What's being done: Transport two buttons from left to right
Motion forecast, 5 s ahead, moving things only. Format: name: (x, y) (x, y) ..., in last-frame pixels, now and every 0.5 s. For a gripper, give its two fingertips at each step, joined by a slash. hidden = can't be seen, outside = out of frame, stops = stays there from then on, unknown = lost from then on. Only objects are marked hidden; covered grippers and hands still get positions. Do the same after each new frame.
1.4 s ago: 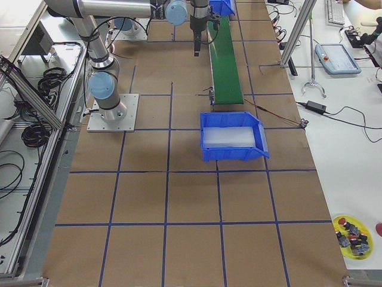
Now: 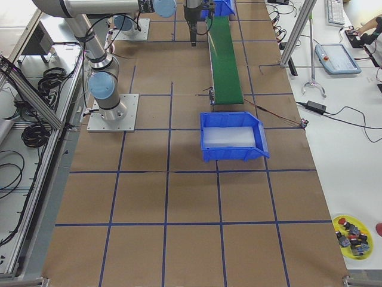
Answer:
robot's left gripper: outside outside outside outside outside outside/(200, 6) (200, 5)/(201, 11) (200, 6)/(201, 12) (200, 8)/(201, 12) (202, 6)/(202, 9) outside

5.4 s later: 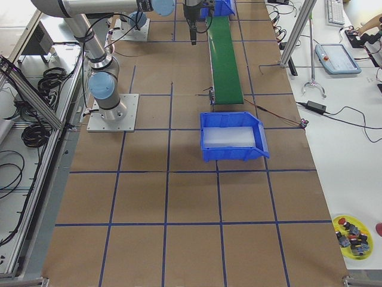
yellow push button: hidden hidden (221, 14) (220, 18) (219, 22) (219, 25) (220, 27) (220, 29) (220, 31) (220, 32) (220, 34)
robot's left gripper: outside (217, 2)/(217, 5) (220, 17)/(221, 20) (217, 24)/(218, 27) (217, 17)/(220, 24) outside/(221, 6) outside outside outside outside/(217, 2) (213, 4)/(214, 10)

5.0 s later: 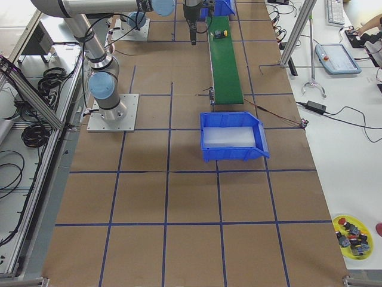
yellow push button: (220, 34) (221, 37) (221, 39) (221, 41) (222, 43) (222, 45) (222, 46) (223, 48) (223, 51) (224, 54) (224, 57)
robot's left gripper: (213, 4)/(214, 10) (211, 6)/(212, 12) (211, 7)/(212, 12) (213, 6)/(213, 9) outside outside outside outside/(217, 0) (216, 7)/(216, 10) (217, 19)/(217, 22) (216, 20)/(217, 23)

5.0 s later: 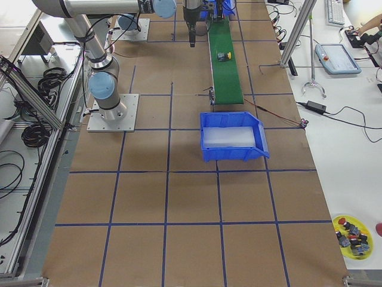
yellow push button: (224, 57) (224, 59) (225, 61) (225, 63) (226, 67) (227, 70) (227, 73) (228, 76) (229, 79) (232, 85) (237, 92)
robot's left gripper: (216, 20)/(217, 23) (217, 13)/(219, 20) (213, 3)/(215, 9) outside/(208, 5) outside/(203, 1) stops
robot's right gripper: (192, 36)/(192, 48) (192, 36)/(192, 48) (193, 36)/(193, 48) (201, 38)/(201, 50) (216, 45)/(217, 57) (221, 57)/(222, 68) (222, 65)/(223, 77) (222, 71)/(222, 82) (222, 76)/(223, 84) (229, 80)/(229, 84) (235, 87)/(237, 93)

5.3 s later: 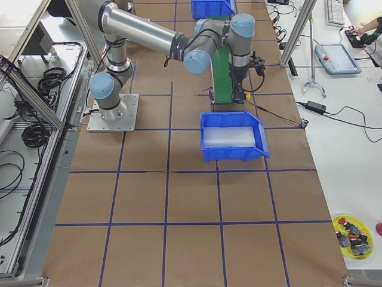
yellow push button: (241, 97) (231, 114) (221, 131) (218, 136) stops
red push button: hidden hidden (223, 46) (223, 48) (224, 50) (224, 51) hidden (225, 58) (226, 59) (226, 61) (226, 64)
robot's right gripper: (234, 105)/(235, 111) (225, 128)/(227, 134) (216, 134)/(217, 140) (213, 136)/(213, 143) (213, 134)/(214, 144) (219, 128)/(221, 143) (229, 107)/(230, 122) (231, 75)/(233, 89) (225, 58)/(227, 70) (223, 52)/(225, 64) (221, 50)/(221, 61)

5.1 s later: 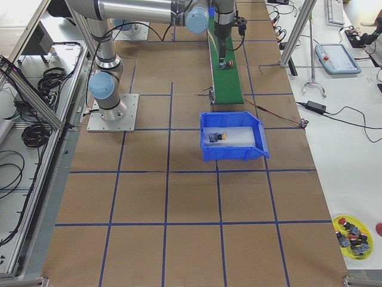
red push button: (226, 65) (226, 67) (227, 69) (227, 71) (227, 73) (228, 75) (229, 76) (231, 77) (233, 84) (237, 107) (241, 130)
robot's right gripper: (220, 51)/(221, 63) (219, 53)/(220, 65) (218, 57)/(219, 68) (226, 63)/(227, 75) (227, 65)/(229, 76) (225, 71)/(227, 82) (225, 76)/(227, 86) (226, 79)/(227, 84) (233, 77)/(234, 82) (238, 104)/(241, 111) (238, 127)/(241, 133)

